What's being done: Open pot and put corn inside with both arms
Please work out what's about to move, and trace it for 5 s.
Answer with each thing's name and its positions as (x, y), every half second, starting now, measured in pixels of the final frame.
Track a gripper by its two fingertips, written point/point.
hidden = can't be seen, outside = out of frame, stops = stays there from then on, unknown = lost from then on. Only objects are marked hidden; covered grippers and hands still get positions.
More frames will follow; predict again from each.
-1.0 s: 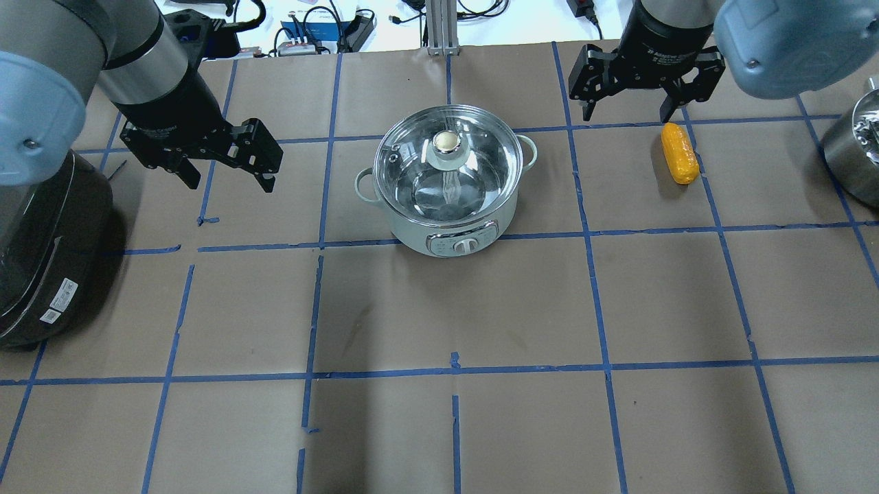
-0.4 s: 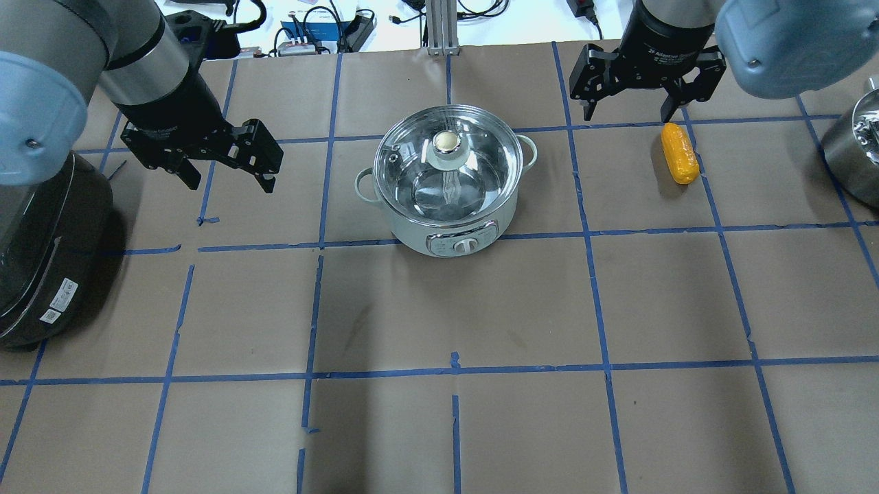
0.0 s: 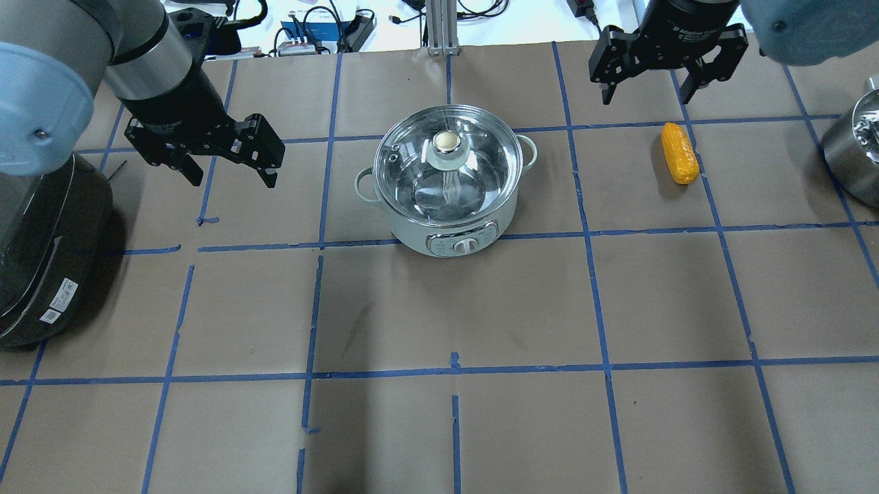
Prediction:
glass pot lid: (448, 163) (448, 163) (448, 163) (448, 163) (448, 163) (448, 163) (448, 163) (445, 165) (409, 133) (343, 143) (272, 162)
yellow corn cob: (679, 152) (679, 152) (679, 152) (679, 152) (687, 147) (712, 132) (737, 117) (735, 128) (653, 99) (572, 119) (491, 150)
robot's left gripper: (206, 179)/(273, 181) (292, 129)/(357, 128) (419, 126)/(479, 123) (434, 137)/(491, 136) (426, 137)/(482, 137) (417, 138)/(472, 137) (417, 143)/(470, 141) (428, 150)/(457, 149) (399, 119)/(431, 118) (283, 100)/(314, 98) (214, 144)/(241, 143)
robot's right gripper: (608, 99)/(678, 99) (655, 86)/(719, 83) (652, 110)/(701, 107) (653, 147)/(694, 142) (661, 155)/(681, 153) (678, 132)/(697, 130) (710, 109)/(734, 107) (707, 124)/(732, 123) (638, 96)/(663, 94) (509, 103)/(532, 101) (448, 150)/(468, 146)

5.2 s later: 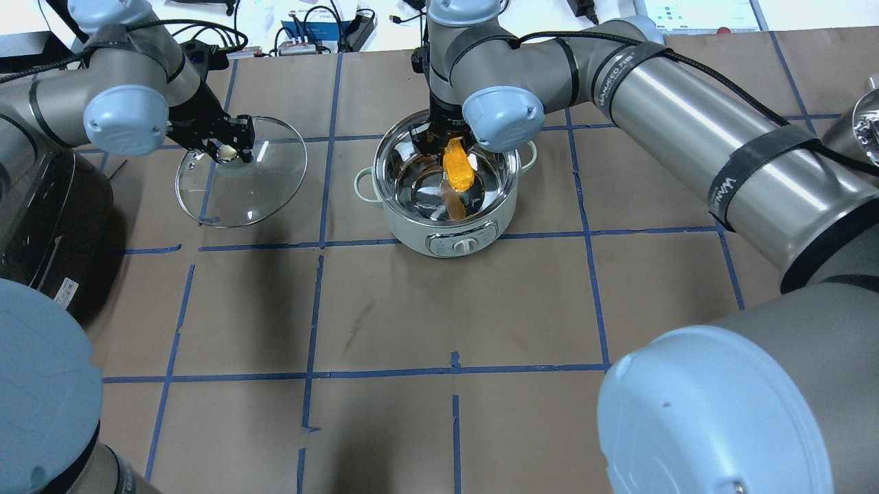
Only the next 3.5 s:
glass pot lid: (242, 170) (253, 182) (261, 189) stops
yellow corn cob: (457, 163) (465, 171) (473, 173) stops
robot's left gripper: (222, 159)/(247, 158) (236, 176)/(260, 175) (232, 164)/(272, 163) (223, 155)/(278, 154) (190, 165)/(255, 165) (188, 167)/(254, 166) (194, 167)/(261, 168) (210, 169)/(278, 173)
robot's right gripper: (440, 161)/(460, 156) (431, 154)/(473, 145) (466, 115)/(523, 107) (567, 94)/(634, 95) (587, 109)/(659, 113) stops

